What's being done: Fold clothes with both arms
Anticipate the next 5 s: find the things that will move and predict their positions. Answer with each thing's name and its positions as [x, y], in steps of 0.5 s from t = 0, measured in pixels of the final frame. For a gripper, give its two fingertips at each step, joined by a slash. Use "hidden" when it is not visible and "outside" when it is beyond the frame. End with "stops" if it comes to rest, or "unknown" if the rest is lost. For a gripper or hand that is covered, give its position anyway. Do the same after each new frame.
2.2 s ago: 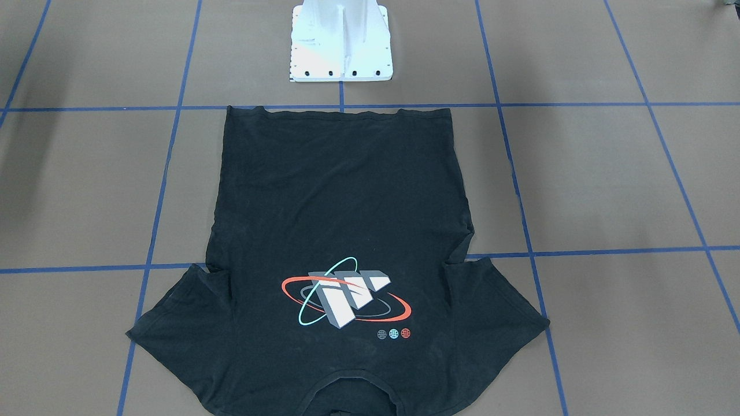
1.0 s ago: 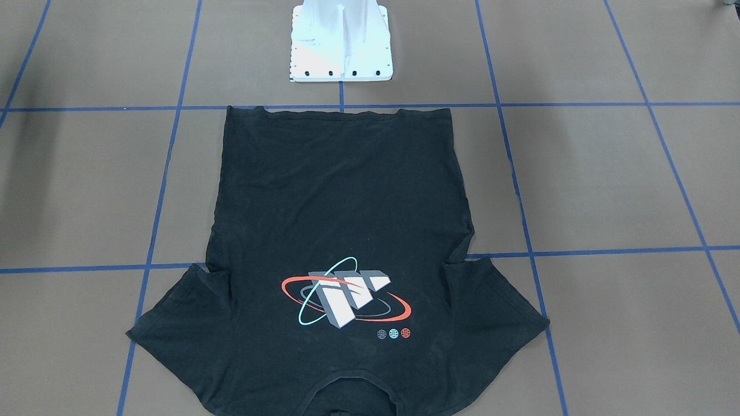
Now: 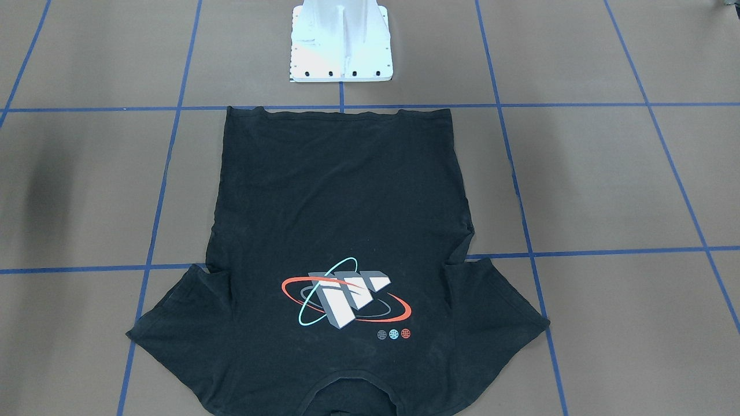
robot's left gripper: outside outside/[696, 235] [725, 262]/[679, 238] stops
robot's right gripper: outside [56, 312]/[6, 317] [128, 331]/[83, 332] [147, 341]/[107, 342] [151, 339]/[118, 339] [148, 339]/[125, 340] [140, 340]/[139, 340] [151, 346]/[151, 346] [203, 350]/[202, 350] [248, 346]/[247, 346] [277, 332]/[277, 332]

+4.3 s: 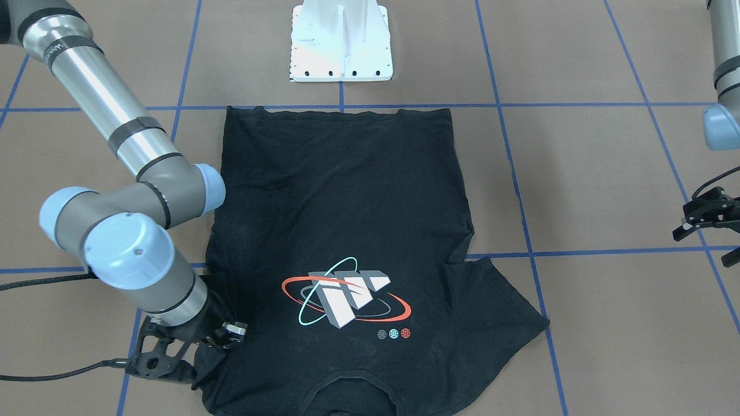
robot's left gripper: [721, 262]/[675, 238] [721, 262]/[675, 238] [721, 262]/[675, 238] [705, 266]/[660, 240] [653, 285]/[608, 262] [611, 320]/[566, 306] [584, 330]/[541, 316] [573, 335]/[539, 325] [562, 335]/[535, 327] [552, 332]/[531, 326] [543, 329]/[540, 328]
robot's right gripper: [228, 349]/[227, 349] [267, 339]/[266, 339] [282, 329]/[282, 329] [286, 331]/[282, 331] [292, 321]/[251, 318] [245, 318]/[192, 319] [124, 300]/[67, 308] [86, 293]/[28, 304] [85, 294]/[27, 305] [87, 295]/[29, 305] [93, 295]/[35, 305]

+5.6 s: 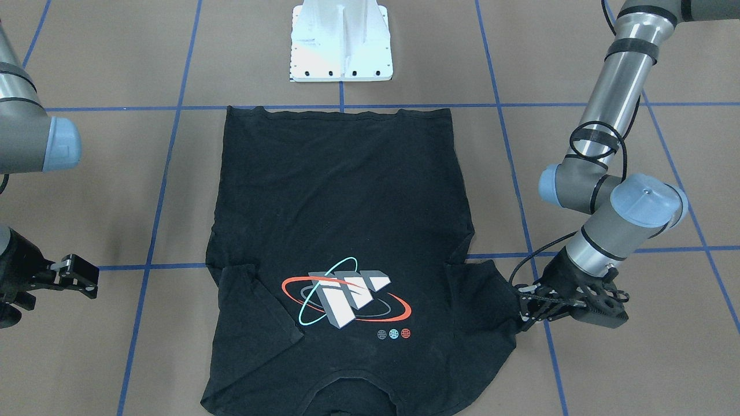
robot's left gripper: [519, 327]/[519, 327] [440, 319]/[439, 319] [397, 318]/[397, 318] [394, 317]/[382, 318] [405, 298]/[366, 295] [436, 254]/[400, 245] [463, 186]/[431, 174] [461, 125]/[428, 117] [461, 117]/[428, 113] [460, 118]/[430, 115] [451, 119]/[434, 117]
robot's right gripper: [94, 295]/[36, 305] [95, 295]/[38, 305] [96, 294]/[38, 305] [97, 294]/[39, 305] [105, 290]/[49, 296] [147, 228]/[99, 229] [180, 152]/[137, 150] [200, 109]/[160, 106] [202, 103]/[163, 101] stops

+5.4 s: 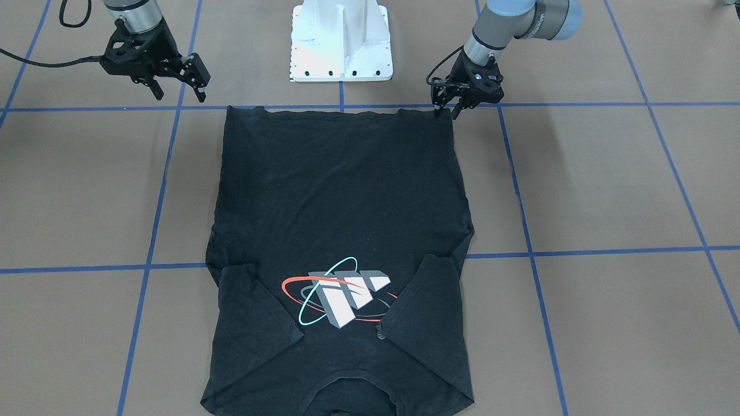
robot's left gripper: [452, 118]/[435, 116] [457, 117]/[441, 116] [456, 117]/[440, 115] [453, 116]/[439, 114] [451, 114]/[438, 112] [446, 112]/[440, 112] [442, 110]/[442, 110] [440, 106]/[439, 106] [437, 102]/[437, 102] stops
robot's right gripper: [203, 103]/[163, 101] [202, 103]/[163, 101] [202, 103]/[163, 101] [202, 103]/[163, 101] [202, 103]/[163, 101] [202, 103]/[163, 101] [202, 104]/[163, 102] [207, 110]/[169, 106] [226, 113]/[191, 111] [241, 115]/[212, 113] [242, 118]/[223, 117]

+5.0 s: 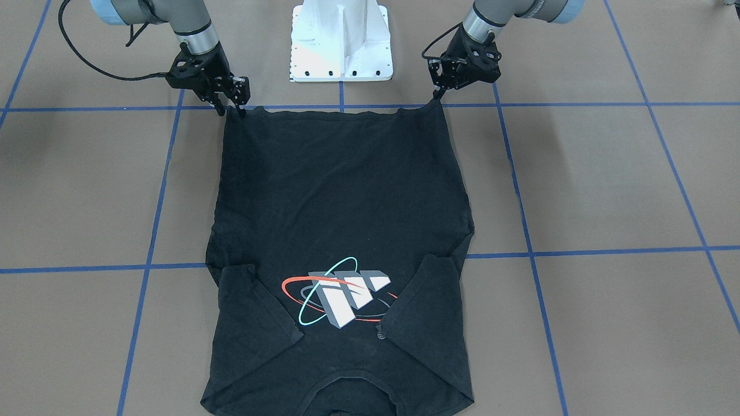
black printed T-shirt: [340, 266] [340, 266] [340, 266] [340, 266] [339, 265] [338, 250] [338, 202] [335, 187] [333, 184] [334, 203] [335, 222]
robot's left gripper: [435, 99]/[435, 99] [435, 98]/[435, 98] [435, 98]/[435, 98] [435, 98]/[435, 98] [434, 96]/[434, 96] [433, 76]/[433, 76] [435, 32]/[435, 32] [433, 10]/[433, 10] [437, 45]/[437, 45] [445, 101]/[444, 101] [457, 132]/[457, 132]
robot's right gripper: [242, 118]/[223, 117] [240, 113]/[223, 111] [239, 110]/[226, 109] [234, 111]/[226, 110] [231, 108]/[231, 108] [229, 85]/[229, 85] [225, 28]/[225, 29] [210, 10]/[210, 10] [194, 57]/[193, 57] [190, 113]/[190, 113] [184, 140]/[184, 140]

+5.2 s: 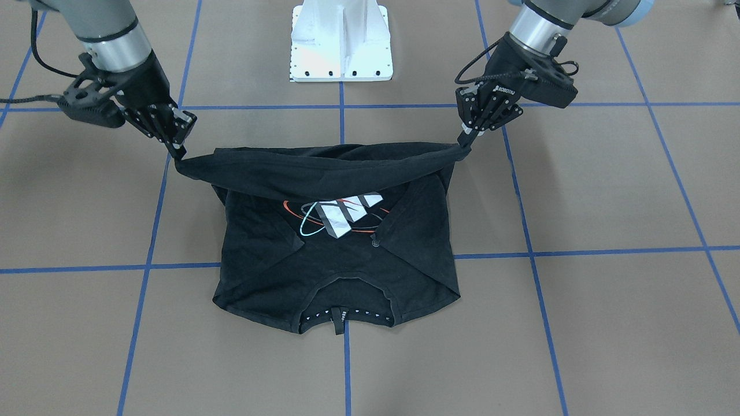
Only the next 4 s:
robot's left gripper: [462, 146]/[462, 146] [454, 193]/[454, 193] [454, 241]/[454, 241] [468, 268]/[468, 268] [467, 279]/[467, 279] [468, 281]/[467, 281] [472, 284]/[470, 284] [498, 281]/[464, 276] [503, 232]/[464, 221]
robot's right gripper: [182, 158]/[182, 158] [191, 199]/[190, 199] [193, 239]/[193, 239] [184, 260]/[184, 260] [181, 265]/[181, 265] [181, 271]/[181, 271] [179, 274]/[176, 273] [191, 287]/[155, 278] [184, 268]/[137, 266]

